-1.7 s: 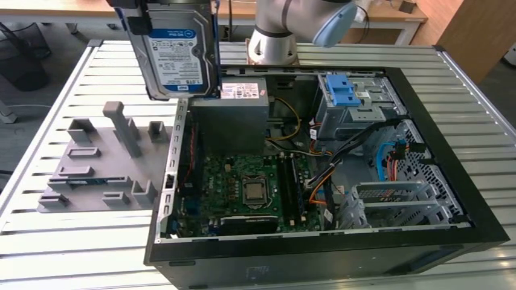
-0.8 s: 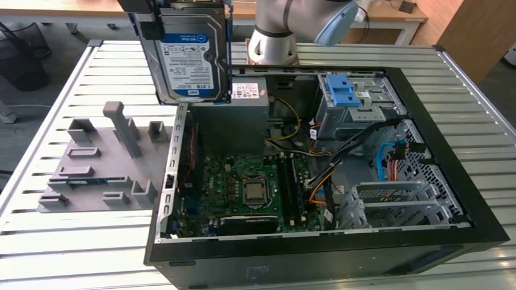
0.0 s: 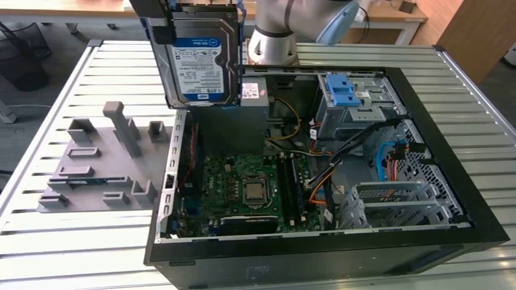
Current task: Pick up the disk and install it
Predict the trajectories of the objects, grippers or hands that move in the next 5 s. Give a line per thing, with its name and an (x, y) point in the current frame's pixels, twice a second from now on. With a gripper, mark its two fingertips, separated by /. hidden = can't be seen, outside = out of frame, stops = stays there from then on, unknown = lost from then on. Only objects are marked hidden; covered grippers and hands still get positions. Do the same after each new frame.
hard disk in blue caddy: (199, 60) (207, 62) (215, 64) (223, 66) (233, 68) (243, 70) (252, 71) (262, 73) (274, 74) (285, 75) (295, 77)
gripper: (171, 30)/(167, 42) (178, 32)/(175, 45) (185, 35)/(183, 47) (194, 37)/(192, 50) (204, 39)/(202, 52) (214, 41)/(214, 54) (225, 42)/(225, 56) (236, 44)/(236, 57) (247, 45)/(248, 58) (258, 46)/(260, 59) (270, 47)/(272, 61)

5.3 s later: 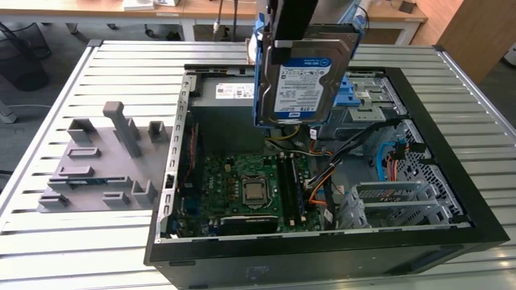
hard disk in blue caddy: (302, 78) (309, 80) (313, 81) (313, 81) (314, 83) (315, 87) (316, 92) (317, 96) (319, 100) (321, 103) (323, 107)
gripper: (276, 48)/(278, 62) (285, 50)/(288, 64) (287, 50)/(291, 64) (288, 50)/(291, 64) (288, 50)/(291, 64) (289, 53)/(292, 67) (290, 59)/(294, 74) (291, 64)/(295, 80) (293, 66)/(296, 81) (294, 70)/(297, 86) (295, 77)/(299, 93)

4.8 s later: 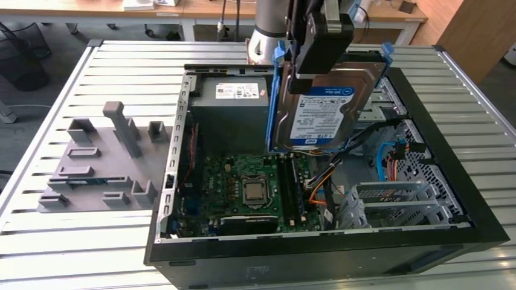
hard disk in blue caddy: (322, 106) (324, 110) (326, 114) (328, 118) (330, 121) (332, 124) (334, 127) (335, 127) (335, 127) (341, 128) (347, 129)
gripper: (295, 74)/(298, 91) (296, 81)/(300, 98) (297, 85)/(300, 102) (300, 86)/(304, 104) (306, 88)/(310, 105) (307, 94)/(312, 112) (308, 96)/(312, 114) (308, 96)/(312, 115) (308, 96)/(312, 115) (315, 96)/(320, 115) (321, 98)/(326, 116)

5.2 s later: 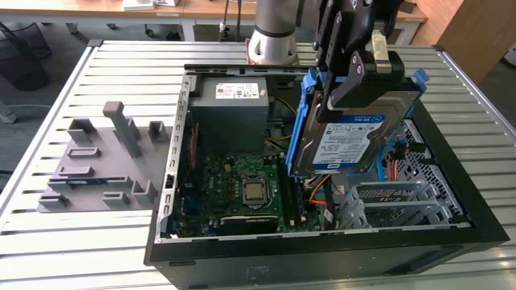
hard disk in blue caddy: (347, 130) (349, 136) (351, 138) (354, 139) (358, 139) (361, 141) (364, 144) (368, 146) (376, 147) (382, 147) (385, 147)
gripper: (321, 100)/(326, 119) (322, 106)/(327, 126) (323, 108)/(329, 127) (327, 108)/(332, 127) (332, 109)/(338, 128) (335, 111)/(341, 130) (336, 116)/(343, 136) (343, 117)/(350, 136) (353, 117)/(360, 137) (357, 118)/(364, 137) (361, 119)/(368, 138)

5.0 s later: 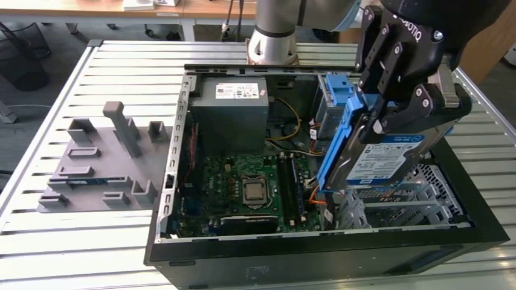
hard disk in blue caddy: (385, 147) (397, 148) (407, 148) (414, 147) (418, 148) (422, 149) (424, 151) (426, 151) (427, 154) (429, 157) (428, 158)
gripper: (361, 119)/(368, 138) (373, 120)/(381, 139) (383, 120)/(392, 139) (393, 120)/(403, 139) (398, 121)/(408, 140) (403, 122)/(413, 141) (405, 123)/(415, 142) (406, 124)/(417, 143) (408, 126)/(418, 145) (410, 129)/(420, 148) (410, 131)/(420, 150)

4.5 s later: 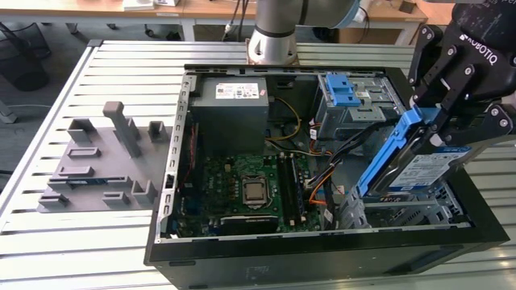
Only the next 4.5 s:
hard disk in blue caddy: (429, 157) (428, 158) (427, 159) (426, 161) (426, 162) (425, 163) (424, 165) (423, 166) (421, 169) (419, 171)
gripper: (410, 129)/(420, 148) (410, 131)/(420, 150) (409, 132)/(419, 151) (408, 133)/(419, 152) (408, 134)/(418, 154) (407, 136)/(417, 155) (407, 138)/(417, 157) (406, 139)/(416, 159) (405, 141)/(414, 161) (403, 144)/(413, 163)

